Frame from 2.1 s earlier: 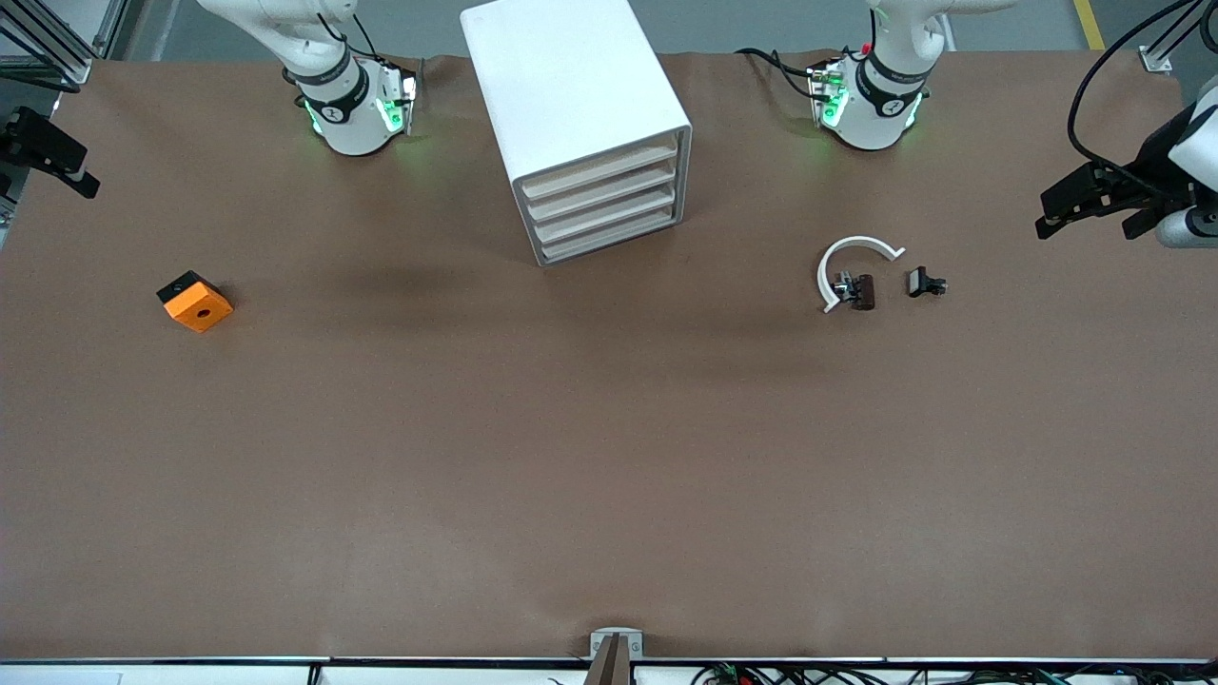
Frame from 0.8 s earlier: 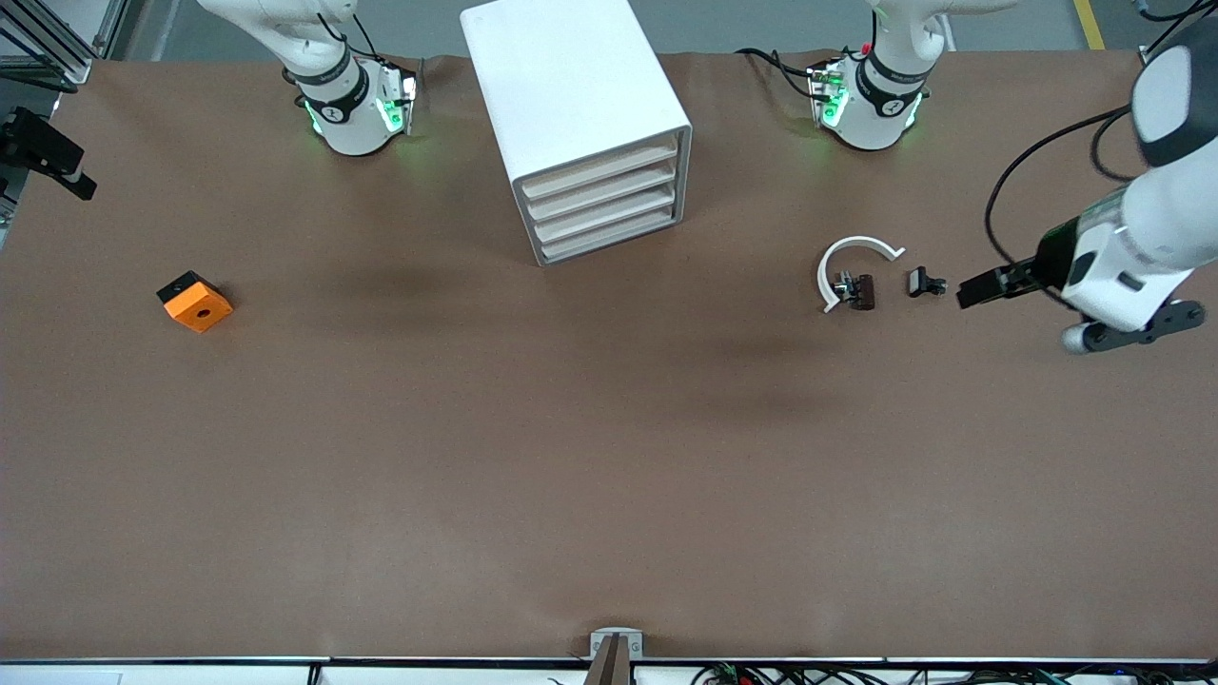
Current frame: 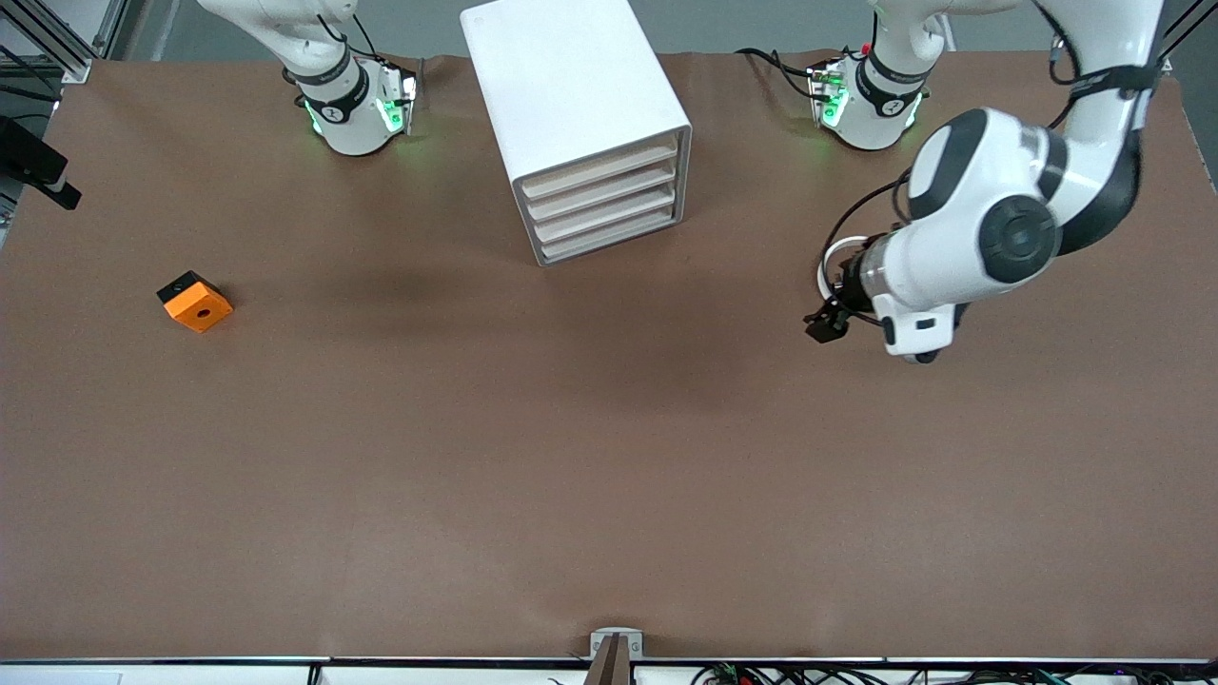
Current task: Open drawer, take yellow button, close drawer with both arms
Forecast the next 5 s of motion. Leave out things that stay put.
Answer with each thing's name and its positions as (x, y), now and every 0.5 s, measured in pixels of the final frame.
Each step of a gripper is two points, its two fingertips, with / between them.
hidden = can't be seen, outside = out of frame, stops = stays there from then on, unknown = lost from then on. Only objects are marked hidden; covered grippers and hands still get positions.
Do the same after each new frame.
robot's left gripper: (811, 321)/(844, 271) (759, 302)/(781, 250) (722, 278)/(737, 228) (690, 251)/(703, 205) (667, 223)/(677, 182) (651, 196)/(659, 163) (652, 164)/(658, 140) (655, 161)/(660, 140) (658, 149)/(659, 142) stops
robot's right gripper: outside/(73, 202) (1, 194)/(84, 197) (19, 190)/(100, 192) (18, 191)/(100, 194) (16, 194)/(98, 196) (15, 194)/(97, 197) stops

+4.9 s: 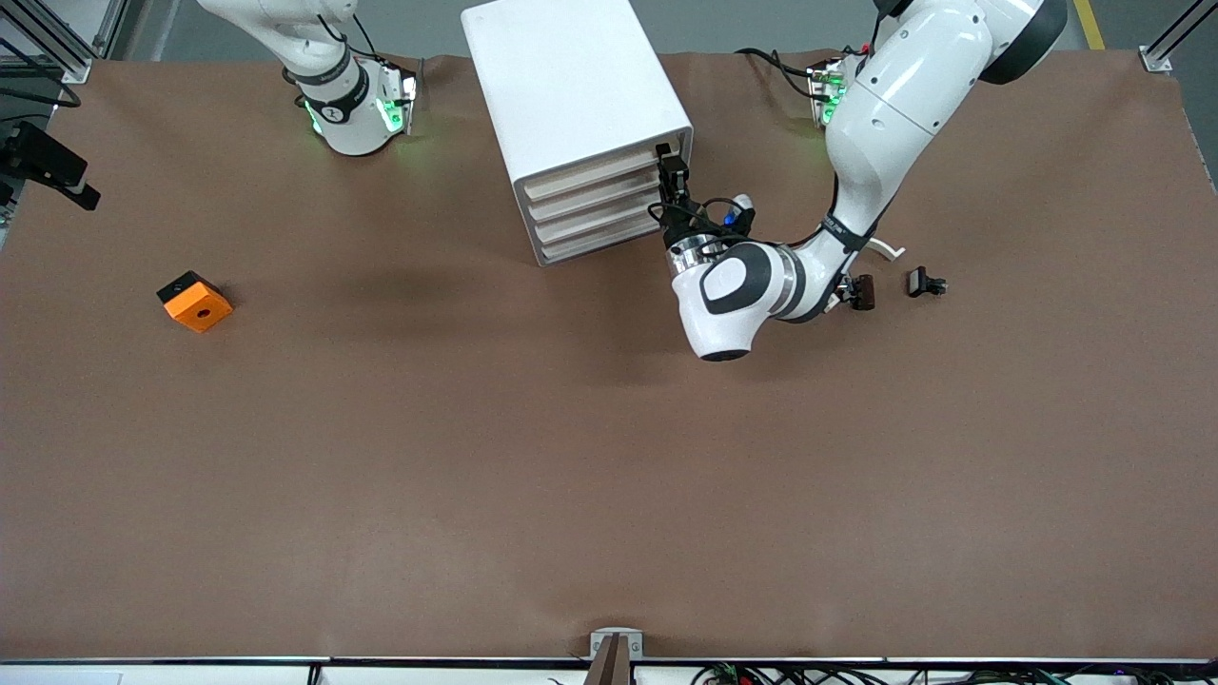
white top drawer: (582, 110) (589, 126) (597, 146) (602, 162) (608, 177) (615, 193) (622, 206) stops
yellow button with black body: hidden (645, 147) (652, 156) (657, 170) (664, 184) (672, 199) (679, 212) stops
robot's left gripper: (659, 150)/(660, 144) (666, 165)/(667, 159) (675, 182)/(675, 176) (680, 198)/(681, 191) (689, 214)/(689, 208) (696, 226)/(696, 219) (713, 246)/(713, 239) (714, 249)/(715, 240) (716, 267)/(716, 233) (714, 269)/(715, 228) (733, 266)/(739, 215)

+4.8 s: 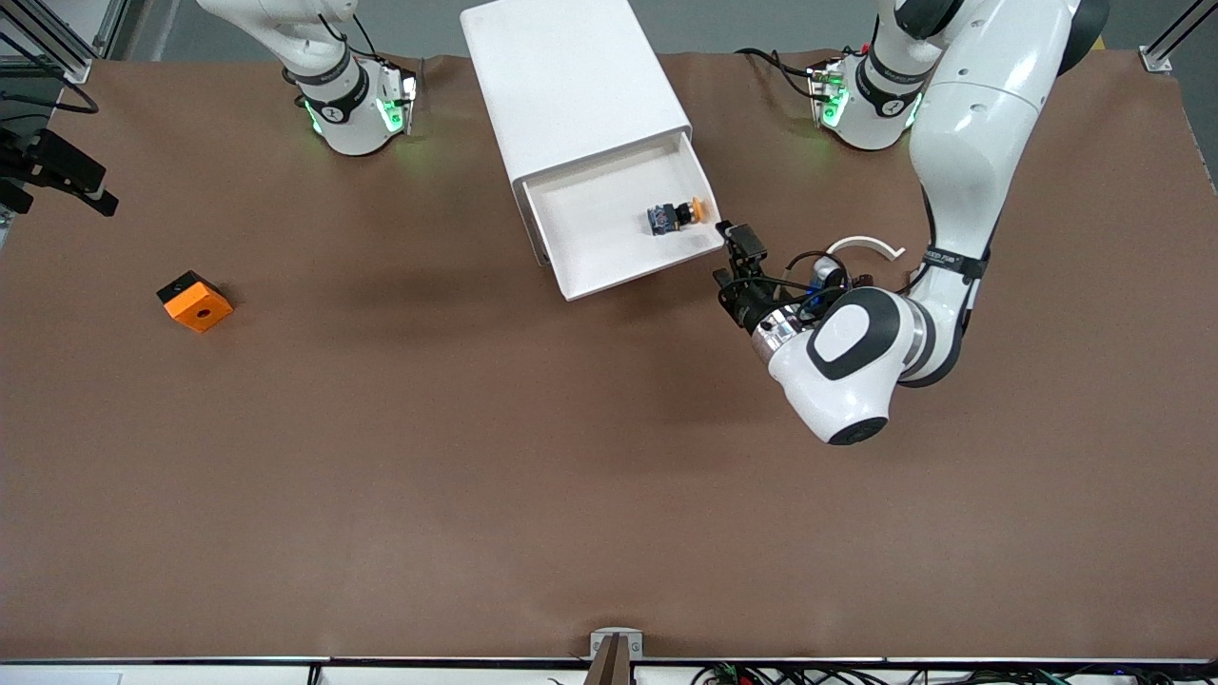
robot's left gripper: (717, 268)/(720, 223) (759, 266)/(770, 209) (846, 293)/(867, 234) (892, 323)/(929, 269) (925, 340)/(975, 307) (943, 377)/(1000, 364) (963, 383)/(1026, 381) (992, 377)/(1058, 377) (1007, 355)/(1078, 356) (1003, 345)/(1074, 344) (982, 342)/(1054, 343)

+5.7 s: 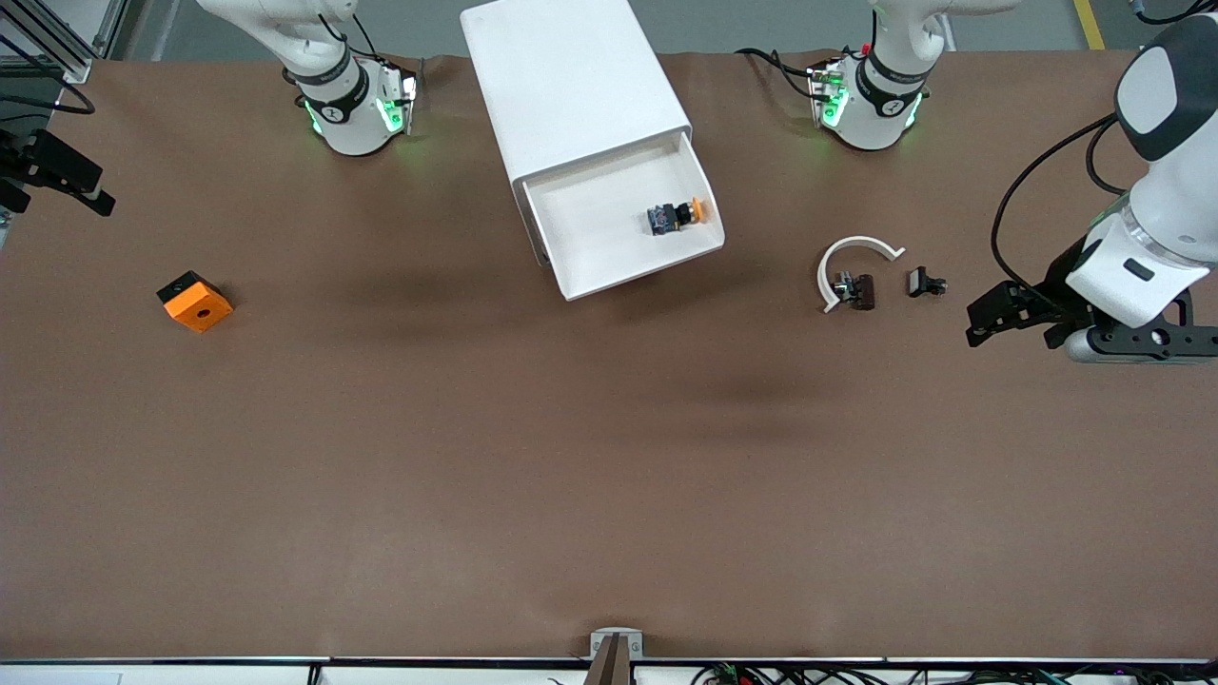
robot's left gripper: (972, 341)/(1044, 343) (965, 342)/(1037, 341) (973, 343)/(1044, 342) (969, 340)/(1040, 339) (984, 317)/(1056, 316) (1038, 283)/(1116, 287) (1026, 274)/(1104, 278) stops
robot's right gripper: (28, 205)/(107, 208) (28, 205)/(108, 208) (28, 205)/(108, 208) (29, 205)/(108, 208) (29, 205)/(108, 208) (29, 205)/(108, 208) (29, 205)/(109, 208) (28, 203)/(107, 207) (35, 206)/(113, 209) (45, 238)/(118, 247) (156, 210)/(212, 244)

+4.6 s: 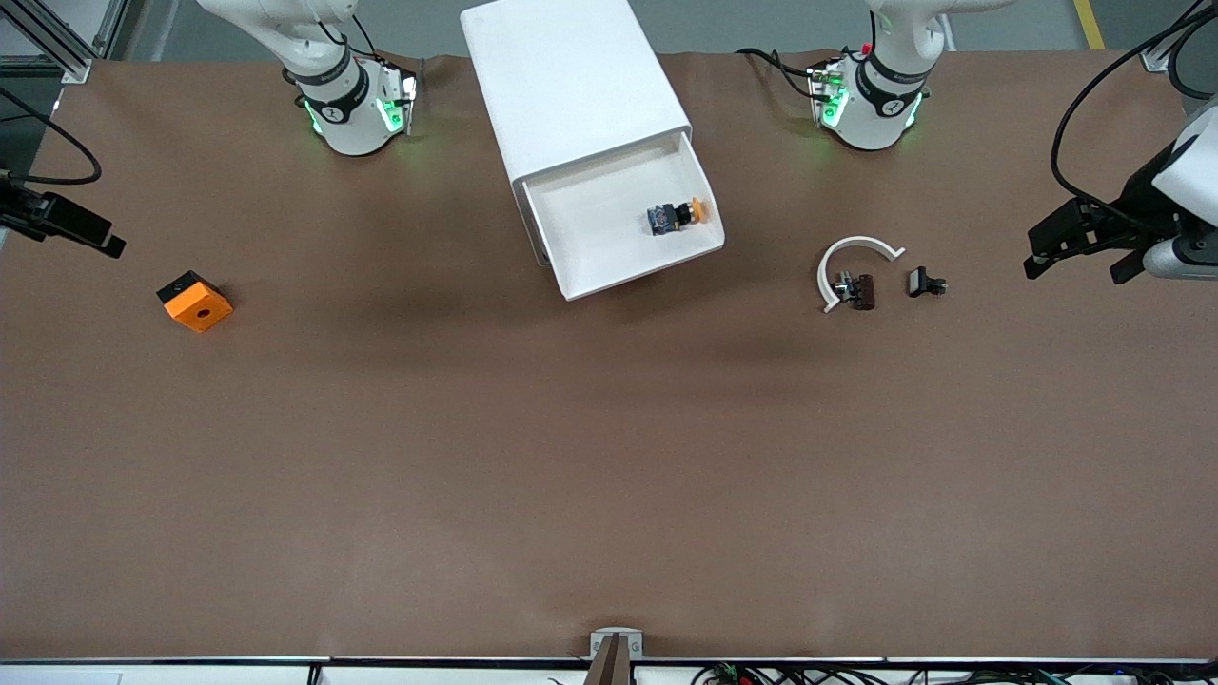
yellow button with black body: (676, 215) (676, 215) (676, 215) (676, 215) (676, 215) (676, 215) (676, 215) (676, 215) (676, 215) (676, 215) (574, 214)
robot's right gripper: (50, 233)/(120, 249) (182, 204)/(235, 242) (357, 137)/(395, 191) (490, 94)/(518, 151) (584, 134)/(604, 189) (629, 171)/(646, 226) (649, 181)/(666, 234) (656, 189)/(673, 240) (655, 194)/(671, 241) (660, 209)/(668, 231) (620, 211)/(634, 232)

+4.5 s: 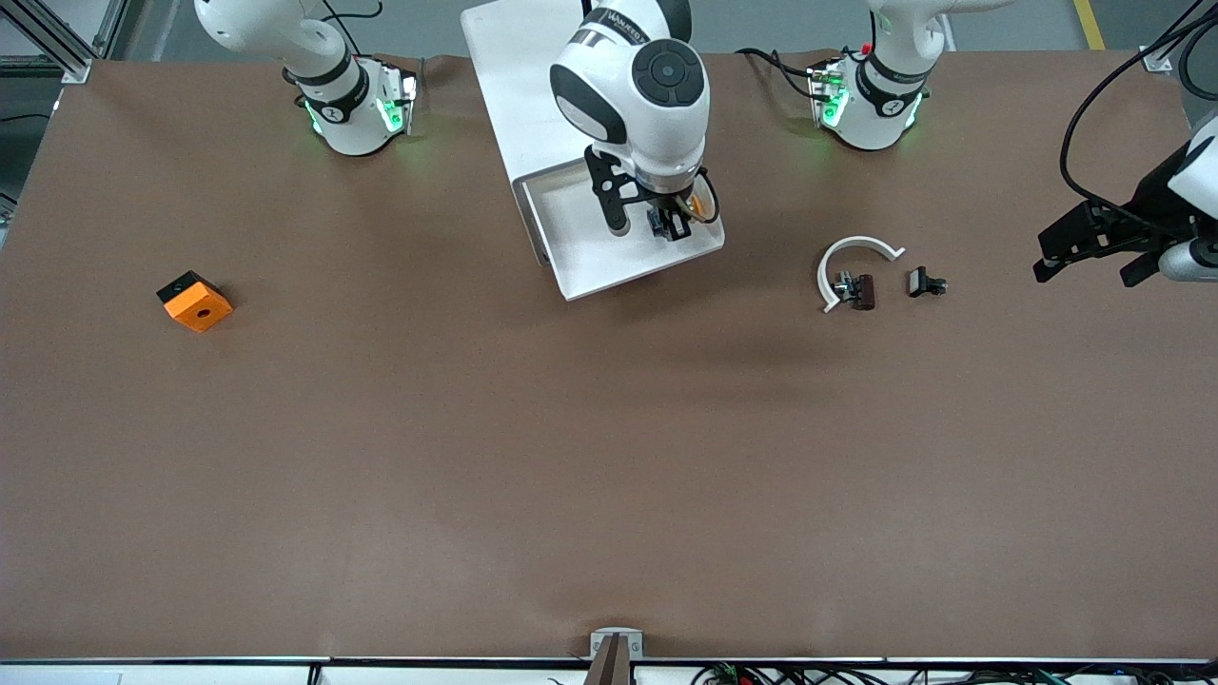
yellow button with black body: (676, 215) (568, 214) (460, 213) (318, 278) (198, 349) (179, 377) (176, 390) (178, 393) stops
robot's left gripper: (1040, 277)/(1120, 281) (1039, 277)/(1119, 281) (1035, 276)/(1115, 281) (1028, 276)/(1108, 281) (917, 281)/(986, 279) (847, 322)/(911, 314) (763, 346)/(824, 334) (678, 344)/(734, 328) (638, 322)/(693, 307) (617, 306)/(671, 290) (603, 294)/(656, 277)
robot's right gripper: (660, 210)/(668, 232) (613, 210)/(628, 231) (441, 217)/(465, 236) (255, 291)/(284, 301) (170, 361)/(198, 365) (164, 387)/(188, 390) (162, 400)/(184, 402) (166, 402)/(187, 403) (171, 403)/(193, 403) (169, 404)/(190, 404) (153, 399)/(198, 401)

